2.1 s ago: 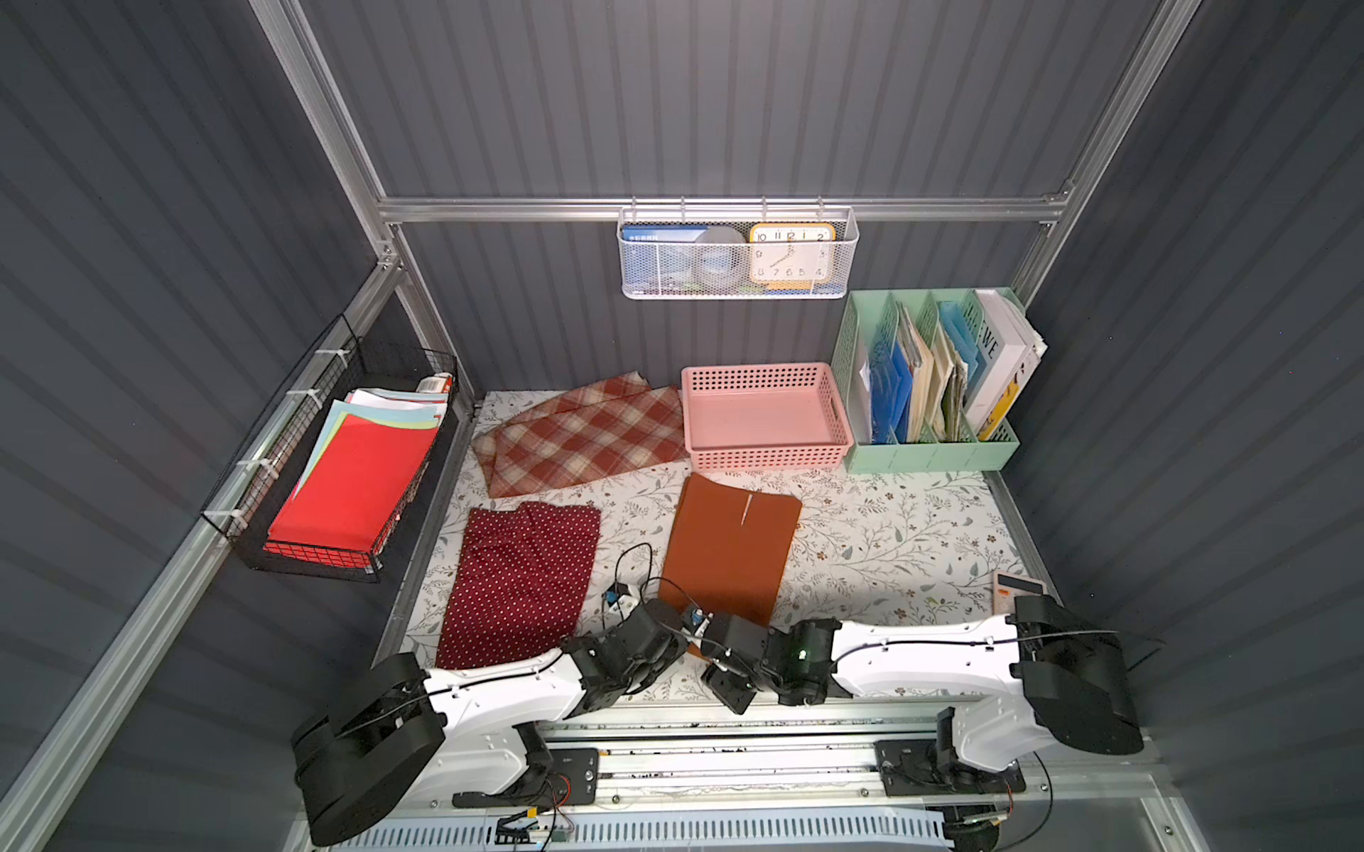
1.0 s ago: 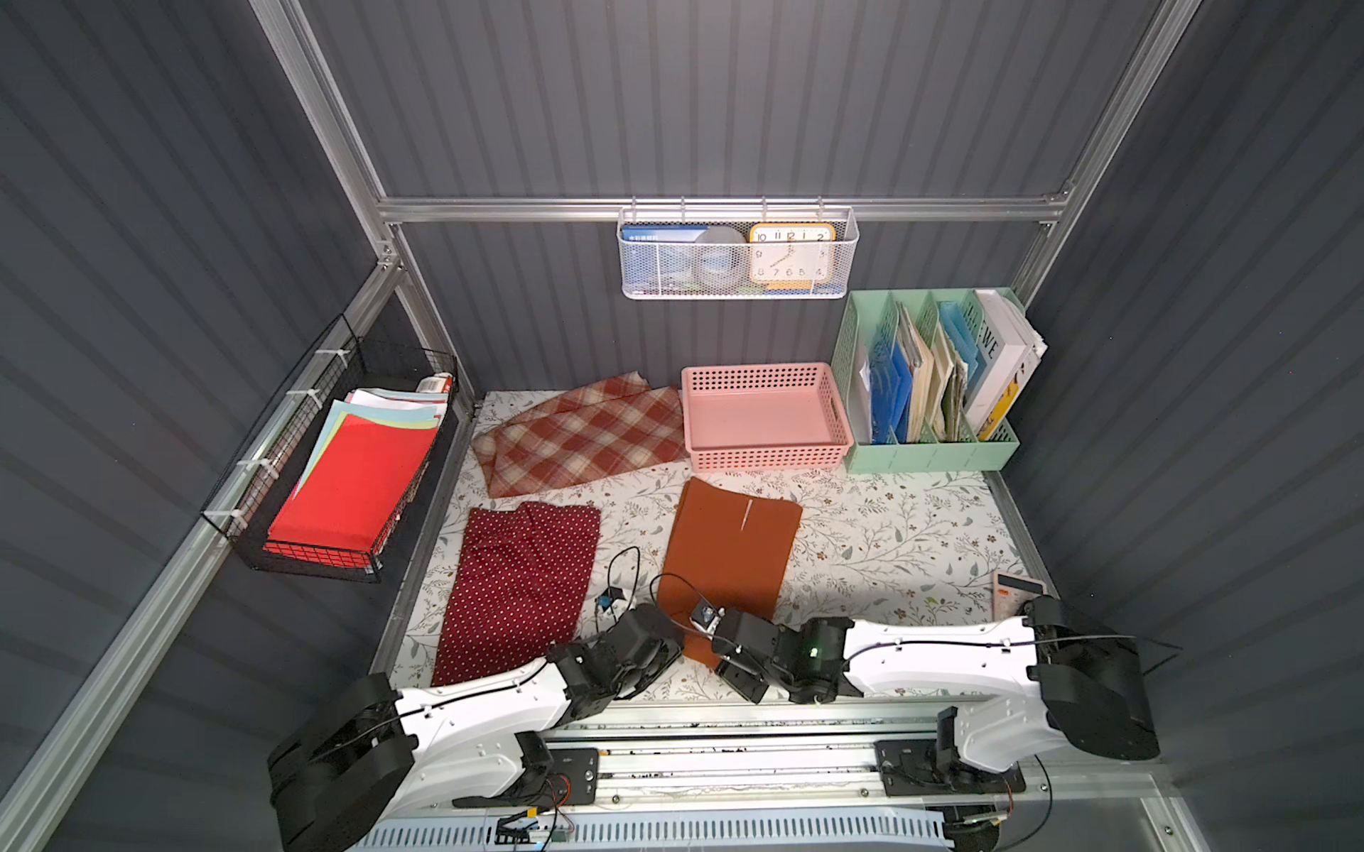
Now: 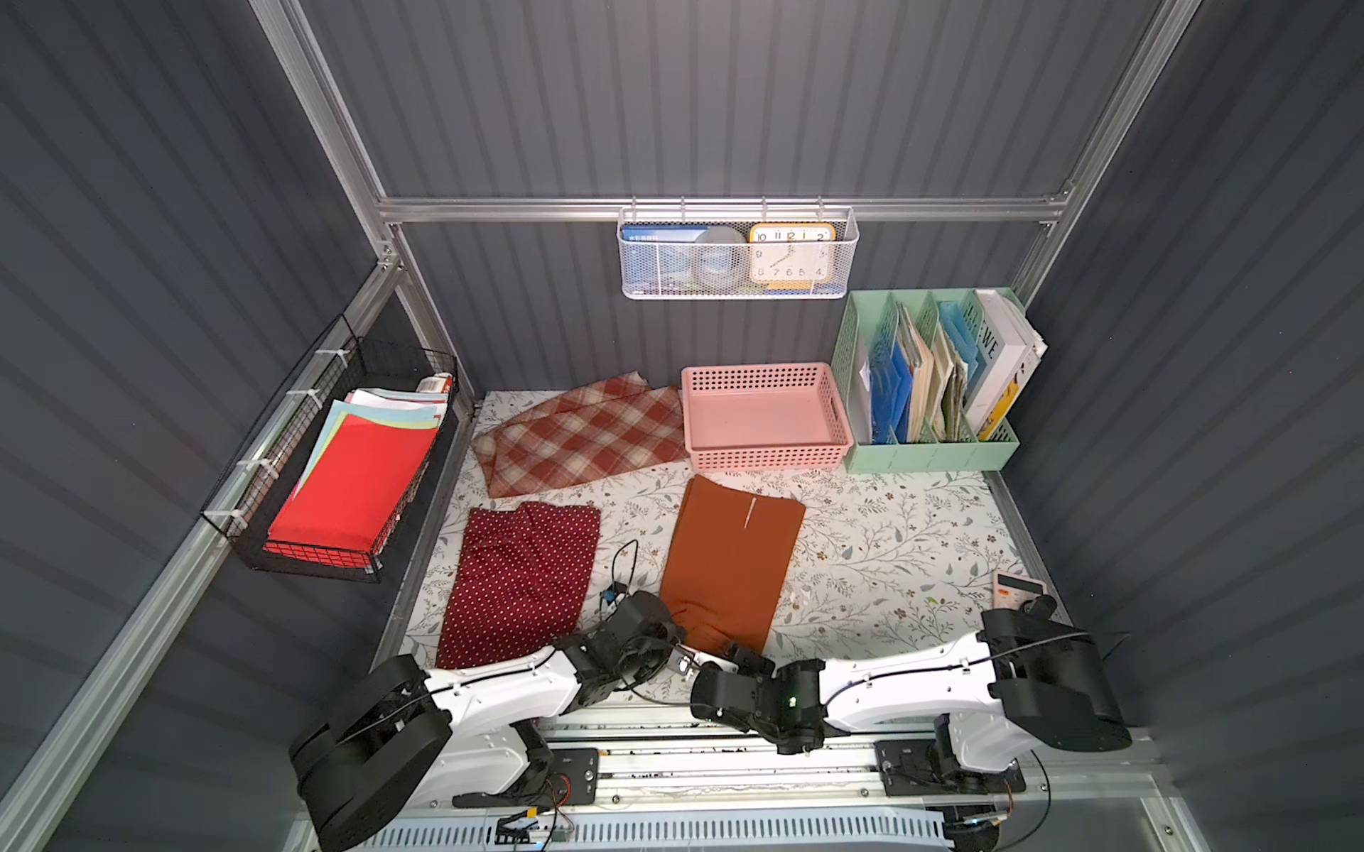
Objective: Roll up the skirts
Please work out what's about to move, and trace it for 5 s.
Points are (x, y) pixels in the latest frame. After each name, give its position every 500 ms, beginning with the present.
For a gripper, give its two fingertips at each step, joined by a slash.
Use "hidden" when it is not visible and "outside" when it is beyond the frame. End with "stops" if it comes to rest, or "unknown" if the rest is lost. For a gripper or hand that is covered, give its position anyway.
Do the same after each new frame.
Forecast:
robot's left gripper: (684, 634)/(684, 634) (675, 628)/(675, 628) (670, 624)/(670, 624) (678, 632)/(678, 632) (688, 633)/(688, 633) (683, 633)/(683, 633) (657, 645)/(679, 624) (665, 627)/(678, 615) (675, 618)/(675, 618) stops
robot's right gripper: (709, 686)/(722, 652) (700, 673)/(712, 641) (695, 667)/(698, 657) (699, 655)/(712, 631) (727, 632)/(745, 613) (724, 622)/(742, 606) (726, 613)/(736, 607) (726, 614)/(735, 608) (742, 633)/(764, 619) (742, 665)/(754, 649) (716, 666)/(735, 630)

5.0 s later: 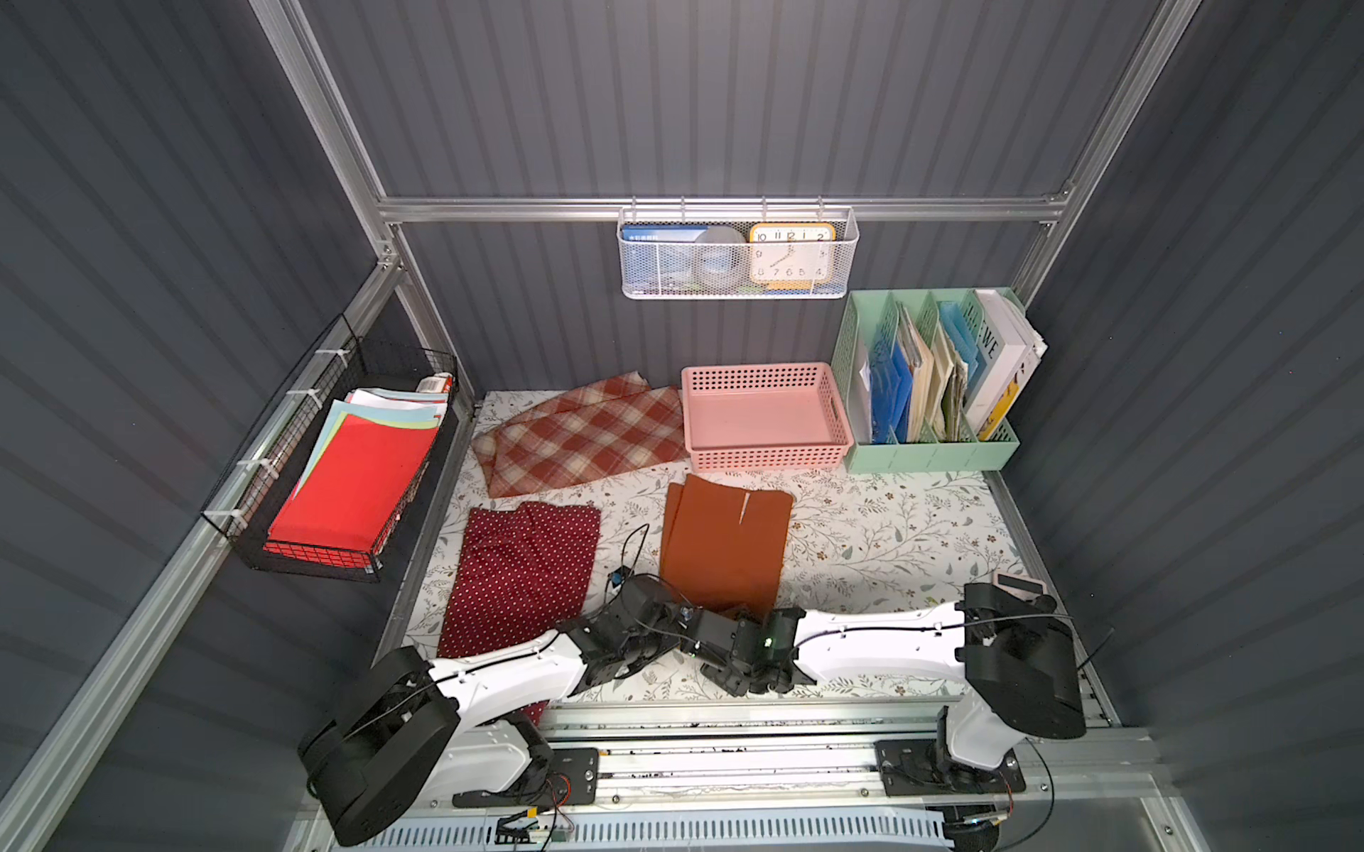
robot's left gripper: (680, 628)/(680, 628) (676, 633)/(676, 633) (674, 627)/(689, 616) (647, 610)/(674, 591) (649, 629)/(678, 611) (674, 618)/(697, 602) (685, 611)/(685, 611) (674, 612)/(674, 612) (674, 614)/(674, 614) stops
robot's right gripper: (716, 666)/(735, 630) (713, 652)/(726, 626) (718, 639)/(719, 637) (713, 655)/(714, 654) (715, 638)/(717, 638) (716, 638)/(717, 638) (719, 634)/(729, 635) (735, 654)/(747, 640) (710, 669)/(727, 635) (696, 641)/(699, 635) (708, 650)/(719, 633)

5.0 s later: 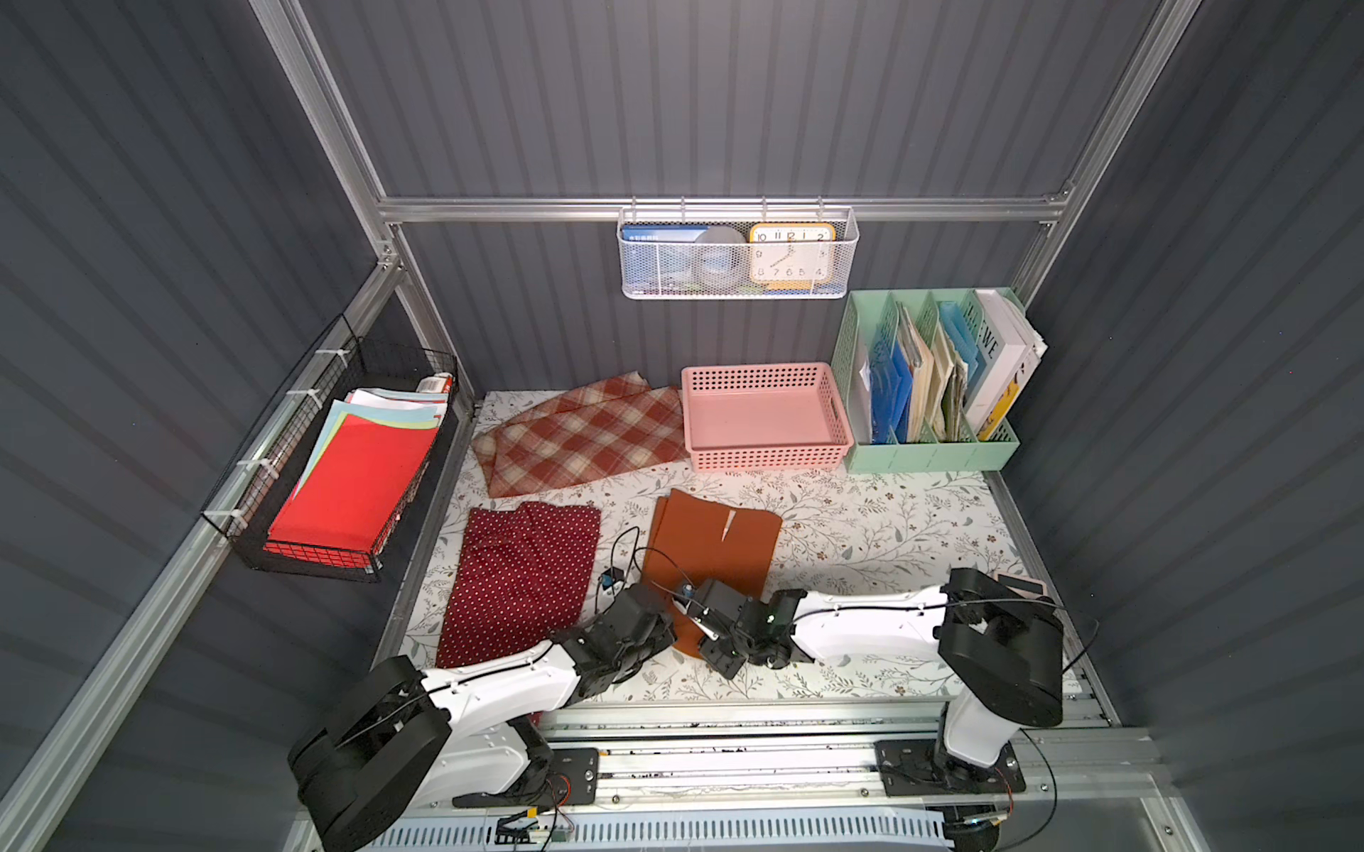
robot's left gripper: (669, 622)/(669, 622) (671, 623)/(671, 623) (662, 625)/(678, 614) (640, 620)/(667, 600) (646, 622)/(680, 601) (662, 589)/(690, 571) (680, 565)/(680, 565) (670, 595)/(670, 595) (663, 616)/(663, 616) stops
robot's right gripper: (708, 650)/(719, 633) (706, 659)/(721, 634) (711, 648)/(713, 646) (707, 645)/(709, 645) (716, 614)/(717, 615) (716, 616)/(718, 617) (716, 616)/(719, 617) (742, 636)/(758, 627) (722, 707)/(739, 665) (715, 706)/(729, 663) (703, 691)/(714, 649)

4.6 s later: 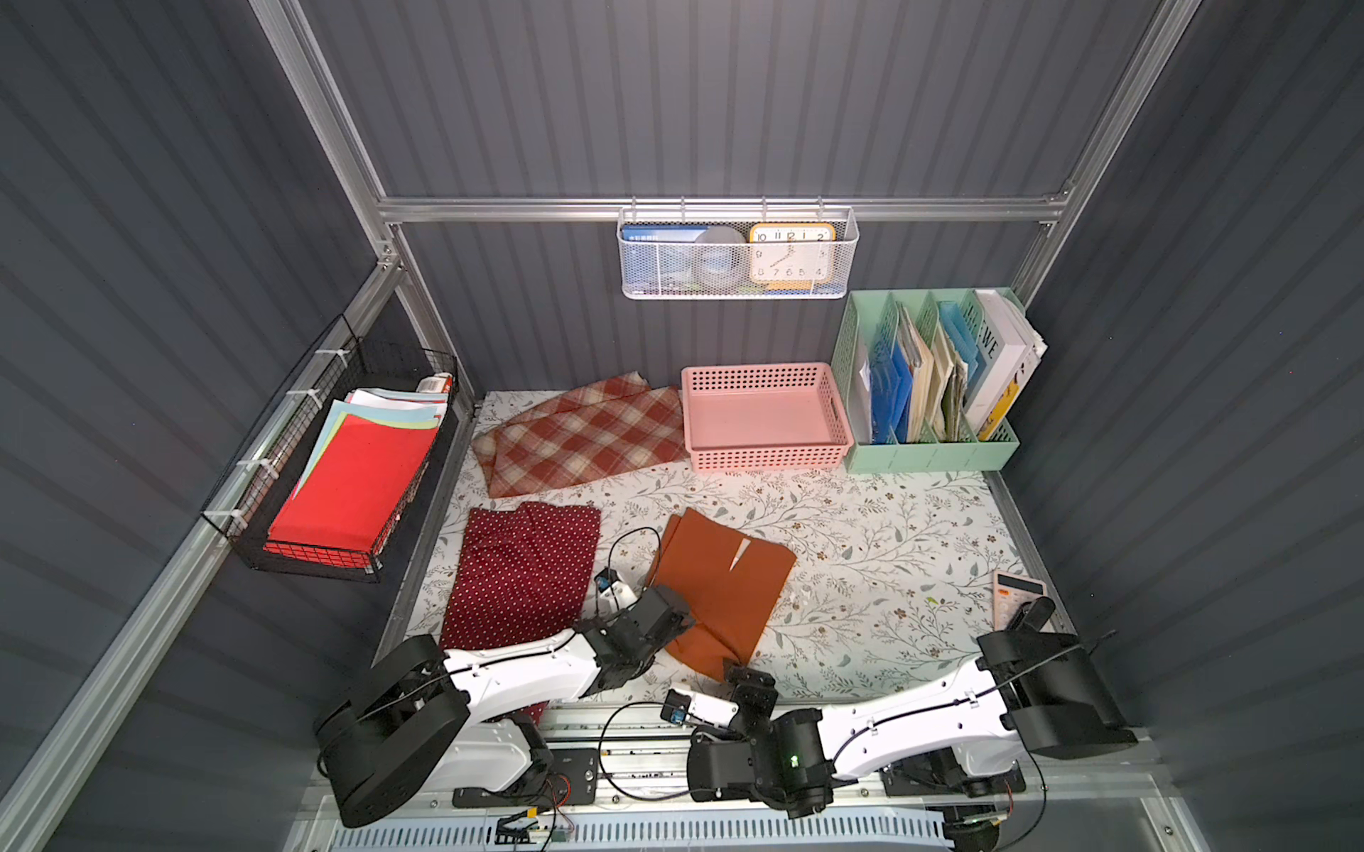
robot's left gripper: (664, 616)/(664, 616) (666, 617)/(666, 617) (670, 618)/(670, 618) (624, 623)/(660, 590) (610, 614)/(645, 584) (643, 606)/(678, 580) (668, 592)/(687, 574) (671, 587)/(671, 587) (665, 602)/(665, 602) stops
robot's right gripper: (711, 705)/(725, 661) (705, 680)/(716, 640) (711, 661)/(713, 653) (711, 665)/(714, 656) (725, 639)/(729, 635) (712, 630)/(715, 630) (713, 629)/(715, 631) (719, 626)/(731, 627) (738, 655)/(758, 634) (719, 657)/(745, 618) (717, 698)/(737, 651)

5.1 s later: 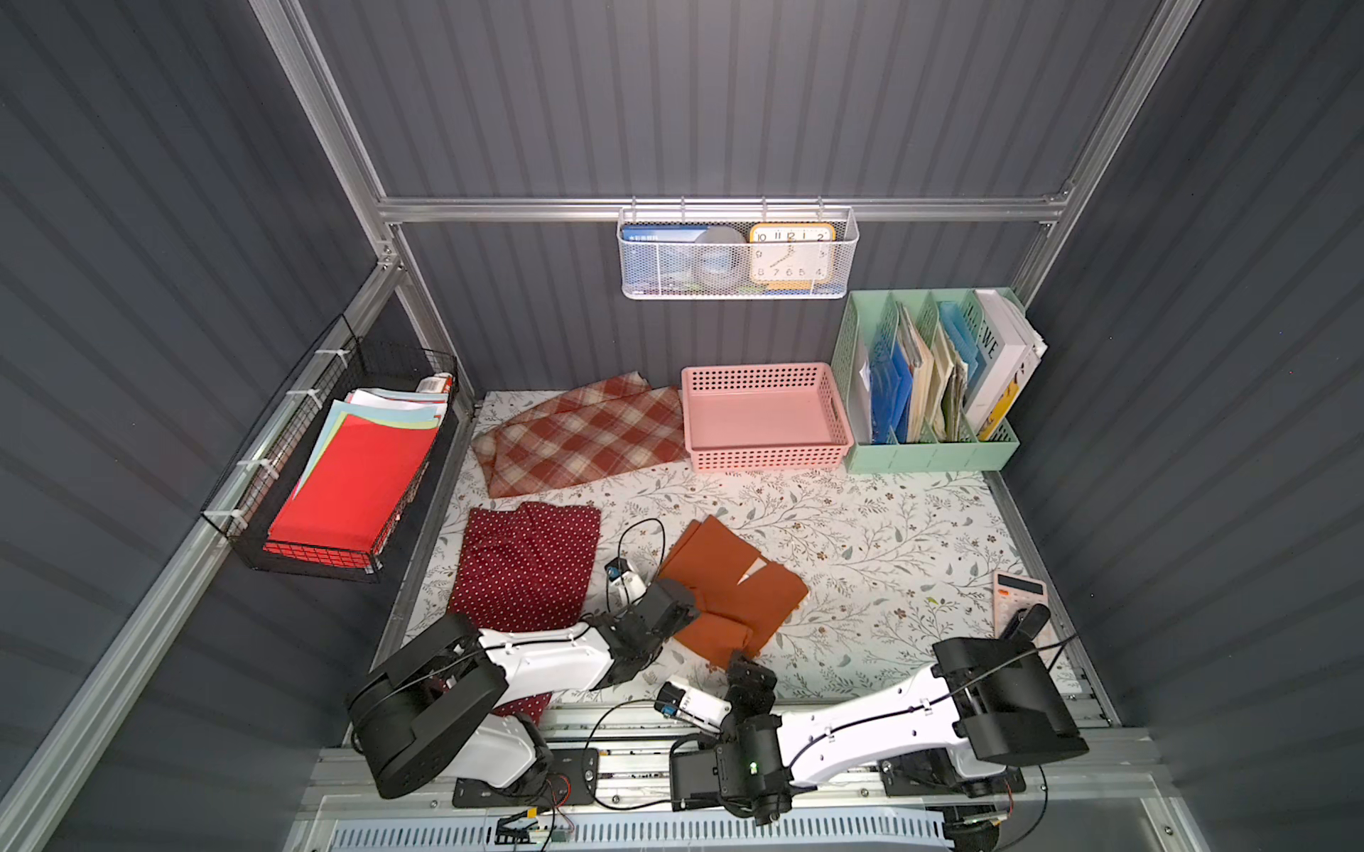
robot's left gripper: (671, 602)/(671, 602) (673, 602)/(673, 602) (671, 600)/(671, 600) (671, 594)/(674, 591) (620, 590)/(648, 562) (618, 598)/(648, 571) (655, 587)/(690, 563) (681, 561)/(706, 546) (703, 550)/(703, 550) (702, 569)/(702, 569) (690, 580)/(690, 580)
robot's right gripper: (717, 700)/(734, 652) (716, 680)/(726, 632) (715, 666)/(721, 627) (714, 659)/(717, 642) (717, 654)/(725, 642) (731, 629)/(737, 628) (742, 618)/(745, 622) (742, 618)/(746, 622) (743, 616)/(749, 621) (758, 628)/(781, 629) (771, 636)/(800, 619)

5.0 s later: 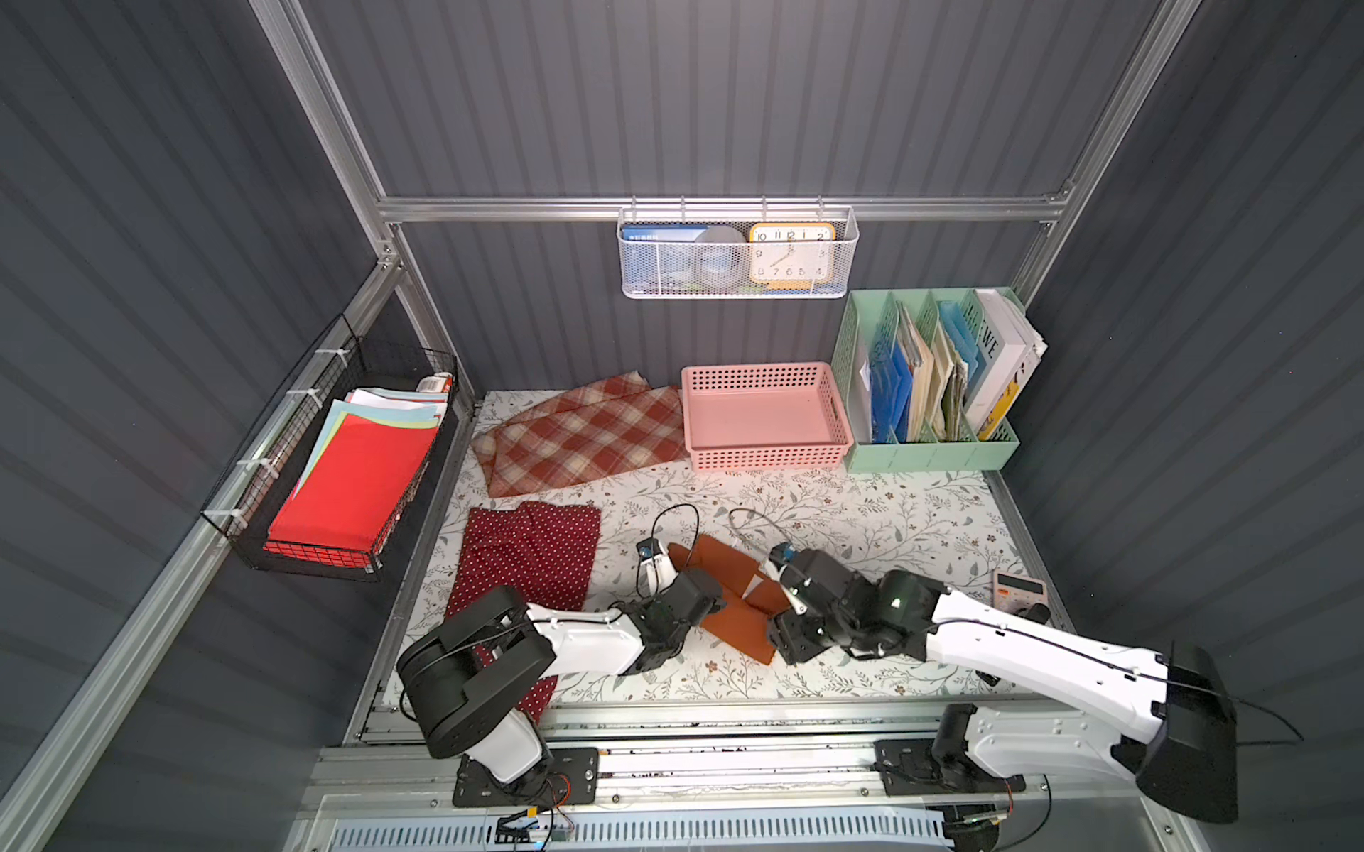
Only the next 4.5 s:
rust orange skirt: (733, 596) (735, 594) (734, 591) (731, 588) (728, 584) (722, 588) (714, 596) stops
robot's left gripper: (690, 580)/(690, 580) (690, 583)/(690, 583) (688, 583)/(688, 583) (688, 579)/(688, 579) (689, 574)/(689, 574) (651, 575)/(684, 555) (620, 568)/(655, 542) (640, 575)/(673, 552) (682, 597)/(713, 578) (703, 596)/(720, 584)
robot's right gripper: (771, 636)/(800, 619) (746, 693)/(769, 643) (739, 671)/(753, 623) (740, 661)/(749, 617) (742, 640)/(746, 619) (740, 639)/(745, 624) (714, 641)/(720, 635) (721, 638)/(725, 639) (727, 634)/(731, 637) (730, 631)/(733, 635)

